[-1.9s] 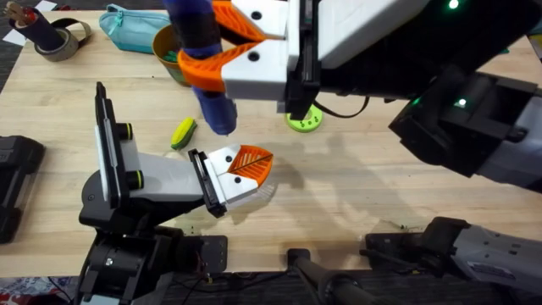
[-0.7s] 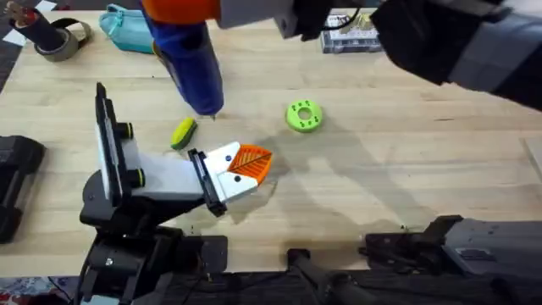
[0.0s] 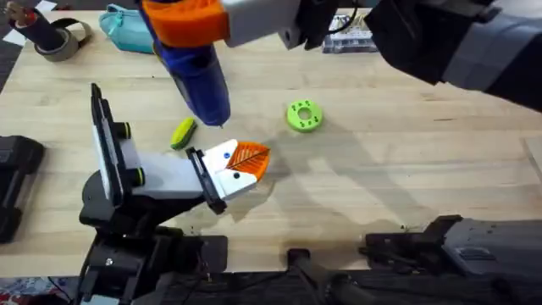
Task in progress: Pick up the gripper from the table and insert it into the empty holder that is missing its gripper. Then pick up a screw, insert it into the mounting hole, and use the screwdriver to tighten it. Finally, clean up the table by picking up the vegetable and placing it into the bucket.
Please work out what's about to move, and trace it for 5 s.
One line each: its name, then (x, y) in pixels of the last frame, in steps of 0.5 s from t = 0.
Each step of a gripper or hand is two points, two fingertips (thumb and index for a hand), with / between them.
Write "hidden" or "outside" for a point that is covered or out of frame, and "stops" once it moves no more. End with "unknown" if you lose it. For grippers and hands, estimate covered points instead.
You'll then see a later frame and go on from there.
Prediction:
blue electric screwdriver: (183, 32) (182, 54) (185, 67) (188, 74) (192, 79) (194, 82) (195, 84) (193, 83) stops
robot's right gripper: outside (138, 23)/(138, 21) (168, 79)/(168, 77) (174, 91)/(173, 89) (177, 95)/(176, 93) (176, 95)/(176, 93) (179, 97)/(179, 96) (178, 95)/(178, 93) (174, 97)/(174, 95) stops

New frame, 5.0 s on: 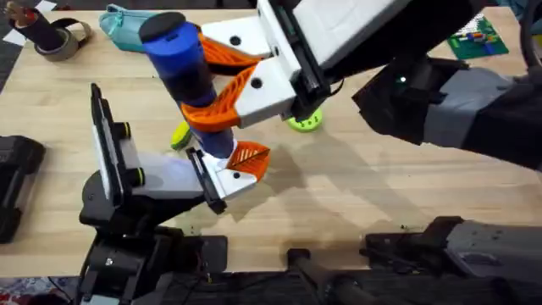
blue electric screwdriver: (190, 84) (191, 81) (192, 79) (194, 76) (195, 76) (194, 78) (194, 79) (194, 79) (191, 54) (240, 39) (322, 80)
robot's right gripper: (174, 96)/(174, 95) (174, 94)/(173, 92) (175, 83)/(174, 81) (176, 85)/(176, 84) (176, 88)/(176, 86) (176, 87)/(176, 86) (177, 88)/(176, 86) (178, 89)/(177, 88) (165, 58)/(164, 56) outside (316, 72)/(316, 72)

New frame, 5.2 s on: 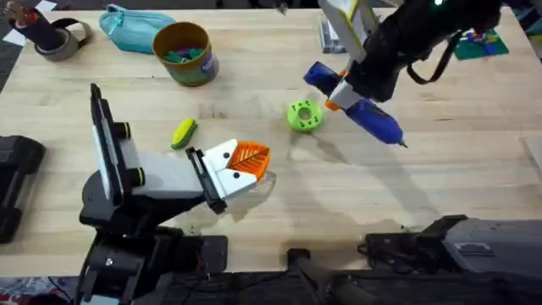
blue electric screwdriver: (354, 104) (377, 99) (388, 108) (390, 111) (390, 111) (390, 111) (390, 111) (390, 111) (390, 111) (392, 114) (377, 128)
human hand: outside outside outside outside outside outside outside outside outside (379, 116)/(400, 98) (366, 132)/(389, 120)
robot's left gripper: (270, 151)/(270, 151) (270, 151)/(270, 151) (269, 150)/(269, 150) (267, 146)/(268, 147) (250, 120)/(279, 158) (197, 91)/(241, 102) (147, 108)/(197, 108) stops
robot's right gripper: (333, 97)/(333, 96) (358, 89)/(358, 88) (377, 100)/(377, 100) (370, 111)/(386, 91) (357, 85)/(391, 53) (338, 75)/(387, 53) (341, 86)/(390, 68) stops

